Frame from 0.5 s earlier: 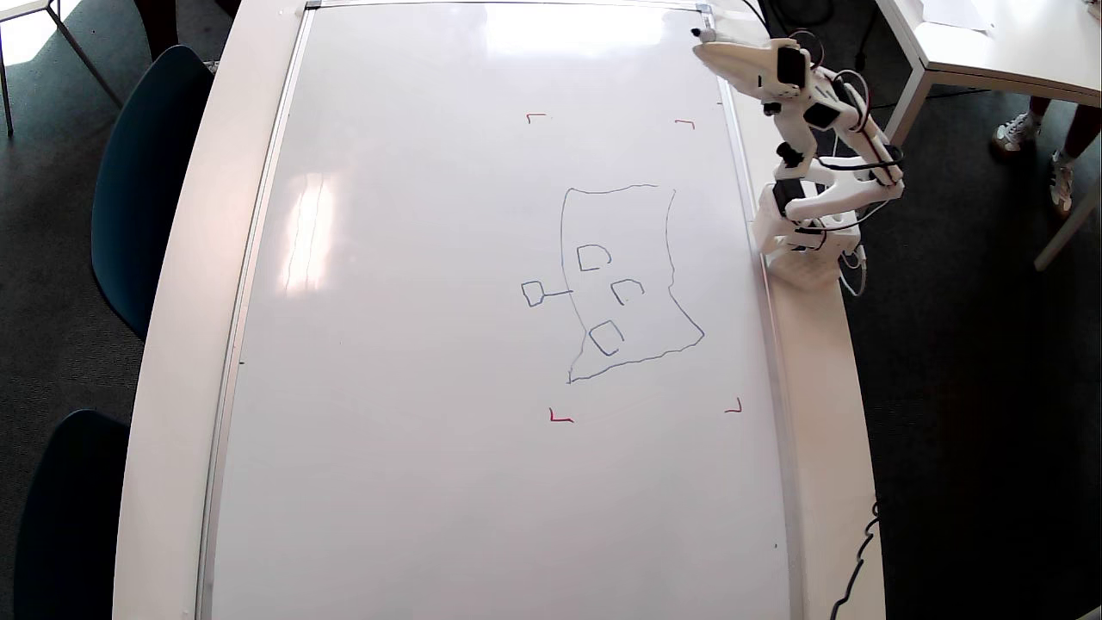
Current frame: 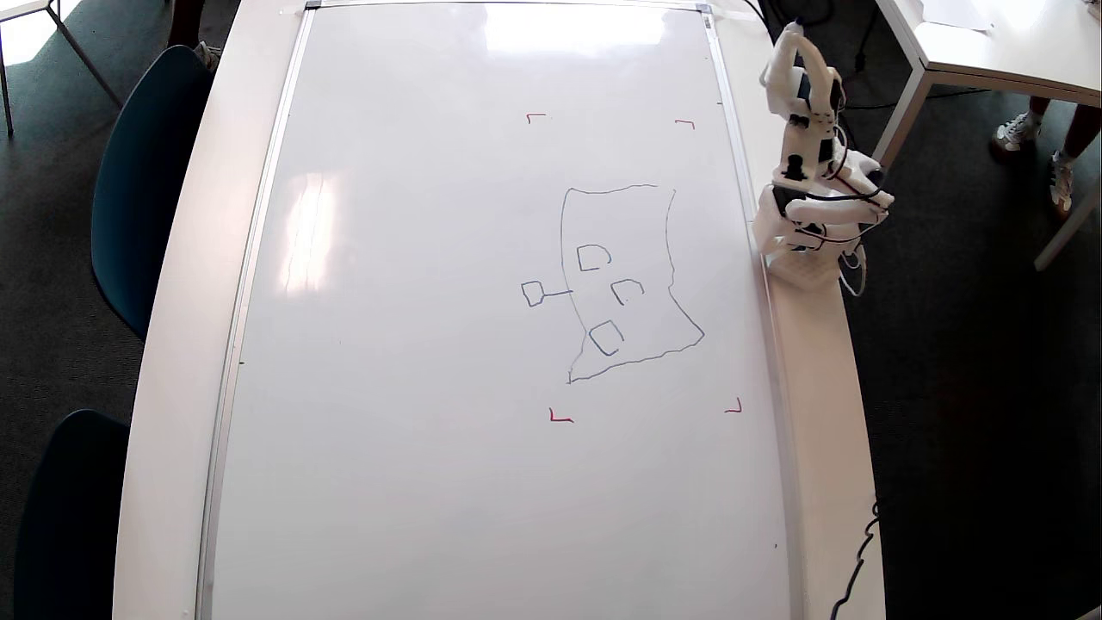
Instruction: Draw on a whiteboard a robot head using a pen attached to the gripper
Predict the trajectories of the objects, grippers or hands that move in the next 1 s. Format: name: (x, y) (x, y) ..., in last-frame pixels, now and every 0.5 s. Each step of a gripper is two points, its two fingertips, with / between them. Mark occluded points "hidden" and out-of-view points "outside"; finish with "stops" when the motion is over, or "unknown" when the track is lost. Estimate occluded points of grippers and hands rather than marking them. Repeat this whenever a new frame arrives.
white marker pen: (782, 53) (832, 74) (837, 76)
gripper: (804, 41)/(804, 41) (887, 66)/(887, 66) (896, 70)/(896, 70)

